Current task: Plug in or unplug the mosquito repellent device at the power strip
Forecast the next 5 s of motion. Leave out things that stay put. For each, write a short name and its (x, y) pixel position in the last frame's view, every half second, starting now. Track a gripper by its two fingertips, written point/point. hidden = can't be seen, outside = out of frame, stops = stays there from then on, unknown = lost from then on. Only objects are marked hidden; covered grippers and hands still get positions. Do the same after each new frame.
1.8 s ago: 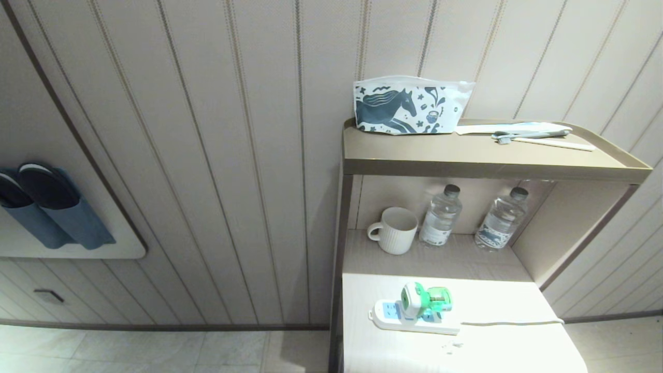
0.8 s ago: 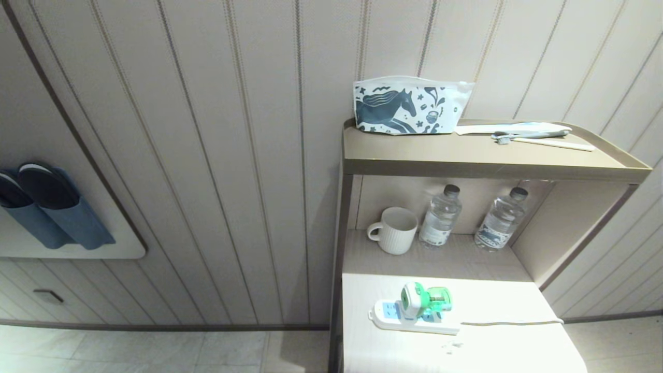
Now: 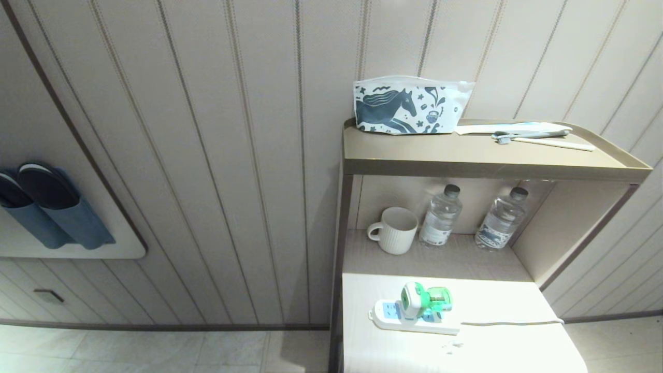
right gripper: outside (626, 236)/(626, 231) (557, 285)/(558, 279) (512, 294)/(514, 288) (473, 297)/(475, 291) (462, 295)/(464, 289) (477, 303)/(478, 297) (473, 303)/(475, 297) (455, 293)/(456, 288) (436, 284)/(438, 279) (443, 280)/(445, 275)

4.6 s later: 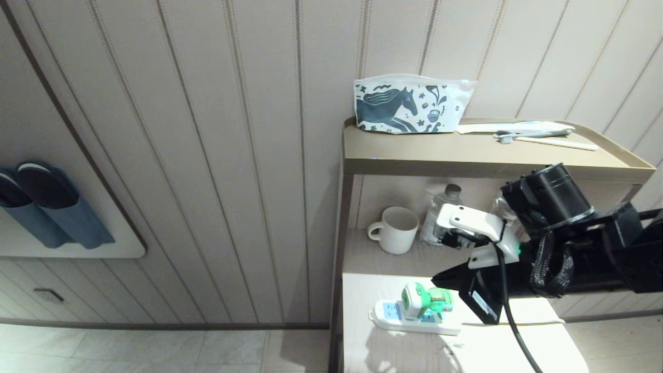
right gripper: (432, 282)/(434, 277) (446, 280)/(448, 275) (460, 278)/(462, 273) (461, 284)/(465, 274) (458, 293)/(465, 271) (454, 310)/(463, 269) (446, 324)/(452, 281) (430, 326)/(434, 284) (425, 327)/(427, 286) (423, 329)/(425, 287) (421, 330)/(423, 289)

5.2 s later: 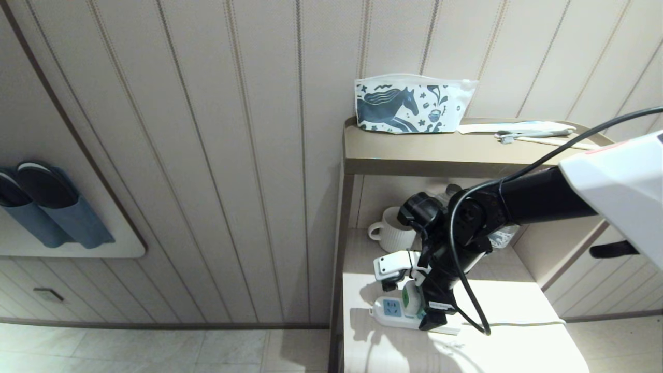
left gripper: outside outside outside outside outside outside outside outside outside (298, 322)/(299, 328) (323, 322)/(326, 326)
right gripper: (420, 329)/(422, 289) (417, 329)/(419, 289) (413, 322)/(417, 290) (415, 320)/(418, 292) (416, 322)/(421, 295) (416, 324)/(420, 296) (412, 324)/(417, 296) (410, 323)/(415, 295) (409, 321)/(414, 293) (408, 319)/(412, 291) (404, 318)/(409, 290)

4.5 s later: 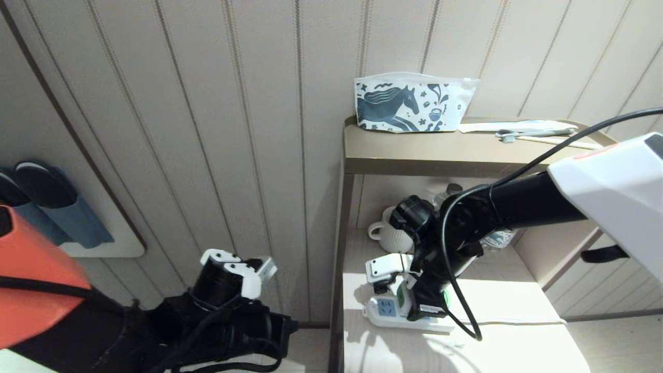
green and white mosquito repellent device: (421, 299) (418, 299) (415, 298) (414, 298) (412, 297) (411, 296) (411, 296) stops
white power strip with blue sockets: (409, 315) (407, 314) (405, 314) (405, 314) (403, 312) (403, 312) (402, 311) (400, 310) stops
left gripper: (296, 322)/(297, 328) (321, 322)/(324, 327) (346, 321)/(351, 325) (364, 321)/(369, 323) (378, 328)/(383, 330) (379, 319)/(384, 321) (376, 308)/(381, 310) (377, 307)/(382, 309) (380, 314)/(386, 315) (375, 305)/(380, 306) (373, 301)/(378, 303)
right gripper: (408, 319)/(412, 291) (404, 318)/(409, 290) (400, 317)/(405, 289) (400, 317)/(405, 289) (397, 314)/(402, 287) (396, 314)/(402, 287) (395, 313)/(401, 286) (393, 312)/(399, 285) stops

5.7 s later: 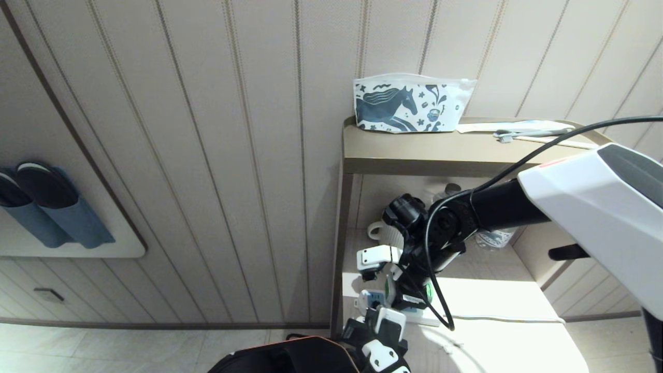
green and white mosquito repellent device: (408, 291) (408, 289) (407, 281) (410, 275) (421, 266) (436, 255) (461, 254) (495, 263) (530, 271) (571, 281) (609, 272)
left gripper: (373, 301)/(378, 303) (373, 301)/(378, 303) (373, 301)/(378, 303) (370, 291)/(375, 292) (349, 286)/(355, 287) (320, 285)/(325, 287) (258, 277)/(263, 279) (166, 262)/(171, 265) (73, 247)/(80, 251) outside outside
right gripper: (392, 309)/(398, 282) (391, 306)/(397, 279) (387, 299)/(395, 271) (390, 293)/(398, 266) (402, 285)/(410, 257) (418, 276)/(426, 247) (443, 277)/(451, 247) (476, 286)/(484, 256) (509, 296)/(518, 264) (547, 305)/(555, 263) (579, 294)/(590, 257)

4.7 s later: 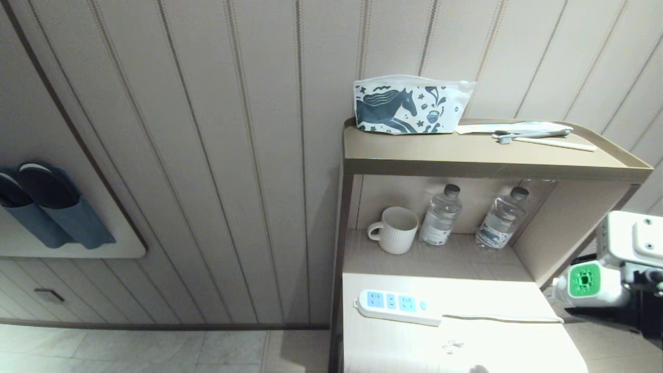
green and white mosquito repellent device: (590, 285) (625, 260) (643, 261) (657, 268) hidden hidden (660, 280) (655, 282) (653, 286) (653, 291) (653, 295)
white power strip with blue sockets: (399, 308) (399, 308) (399, 308) (399, 308) (399, 308) (399, 308) (399, 308) (399, 308) (400, 305) (401, 302) (407, 287)
right gripper: (565, 310)/(573, 261) (592, 280)/(605, 254) (622, 277)/(632, 255) (652, 280)/(657, 258) outside outside outside (642, 293)/(658, 278) (643, 296)/(658, 281) (643, 301)/(659, 285) (643, 306)/(659, 290)

